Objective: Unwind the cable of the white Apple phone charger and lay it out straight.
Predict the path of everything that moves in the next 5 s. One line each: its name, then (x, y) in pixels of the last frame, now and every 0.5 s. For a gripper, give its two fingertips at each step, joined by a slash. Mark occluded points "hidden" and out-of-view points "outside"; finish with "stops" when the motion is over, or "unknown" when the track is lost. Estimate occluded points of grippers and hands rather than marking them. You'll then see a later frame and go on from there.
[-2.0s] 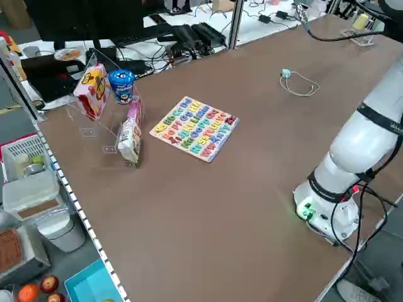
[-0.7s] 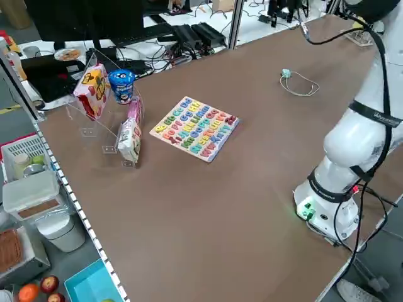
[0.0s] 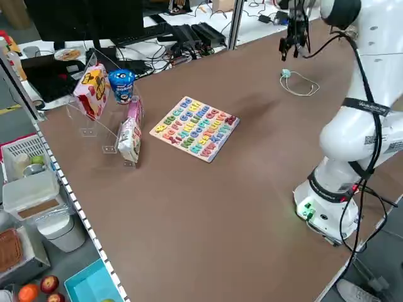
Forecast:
right gripper: (283, 60)/(295, 57) (283, 77)/(293, 74) (282, 86)/(291, 83) (282, 90)/(290, 88) (283, 90)/(289, 89) (284, 90)/(287, 89) (284, 87)/(287, 87) (285, 81)/(287, 81) (291, 77)/(293, 76) (300, 74)/(302, 74) (309, 72)/(312, 71)

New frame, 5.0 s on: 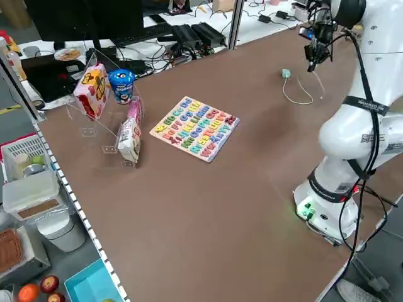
phone charger with white cable: (301, 86) (310, 82) (316, 84) (320, 86) (322, 86) (325, 87) (325, 87) (325, 87) (324, 83) (323, 78) (322, 73)
left gripper: outside (297, 28)/(314, 30) (290, 44)/(306, 45) (283, 62)/(299, 61) (282, 68)/(298, 67) (282, 74)/(297, 72) (282, 75)/(296, 75) (283, 76)/(295, 76) (282, 71)/(292, 71) (281, 62)/(290, 61) (280, 56)/(287, 54)
right gripper: (309, 72)/(312, 71) (336, 59)/(339, 59) (368, 55)/(371, 55) (395, 53)/(397, 53) outside outside outside outside outside outside (393, 57)/(396, 57)

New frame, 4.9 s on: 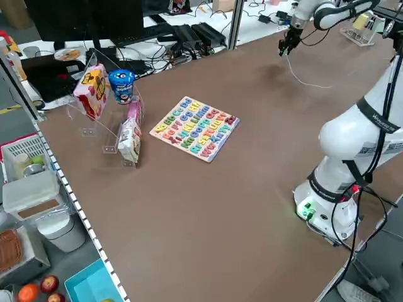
phone charger with white cable: (322, 73) (319, 73) (317, 73) (314, 74) (313, 76) (313, 79) (313, 87) (313, 92) stops
left gripper: (281, 55)/(288, 54) (277, 57)/(284, 55) (274, 58)/(280, 57) (272, 57)/(278, 55) (272, 53)/(279, 50) (271, 49)/(281, 46) (281, 33)/(289, 29) (289, 23)/(296, 18) outside outside outside
right gripper: (395, 57)/(397, 57) (388, 56)/(391, 57) (381, 56)/(384, 57) (377, 56)/(381, 57) (377, 56)/(381, 57) (377, 55)/(381, 57) (376, 45)/(387, 47) (359, 35)/(374, 37) (317, 28)/(331, 29) (275, 22)/(287, 22) (243, 21)/(257, 20)

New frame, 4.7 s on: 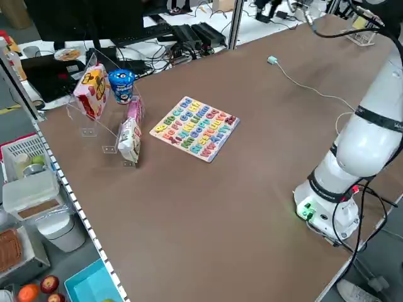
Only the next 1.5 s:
right gripper: (258, 19)/(270, 19) (233, 23)/(248, 21) (217, 25)/(236, 23) outside

